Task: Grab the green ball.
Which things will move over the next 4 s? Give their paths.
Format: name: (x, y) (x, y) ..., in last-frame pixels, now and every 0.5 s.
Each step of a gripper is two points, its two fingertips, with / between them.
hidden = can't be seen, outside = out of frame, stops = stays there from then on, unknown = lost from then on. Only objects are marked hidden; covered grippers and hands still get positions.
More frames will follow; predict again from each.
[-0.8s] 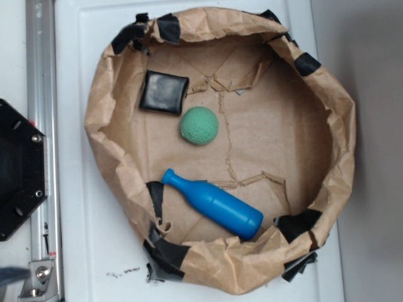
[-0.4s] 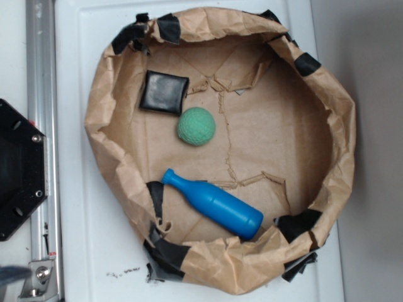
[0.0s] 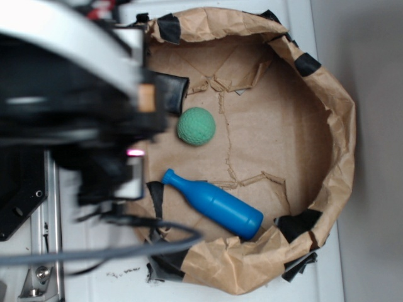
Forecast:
green ball: (196, 126) (196, 126) hidden hidden (196, 137) hidden hidden hidden (229, 116)
blue plastic bottle: (217, 206) (217, 206) (214, 211) (220, 202) (221, 200) stops
black square block: (164, 93) hidden hidden hidden (159, 99) hidden hidden hidden (159, 99)
robot's right gripper: (122, 88)/(115, 175) (227, 89)/(213, 148) (187, 129)/(164, 171) (181, 133)/(169, 162) (192, 116)/(188, 137) (205, 101)/(188, 146) (209, 136)/(176, 180) (208, 142)/(184, 172) (246, 126)/(232, 160)

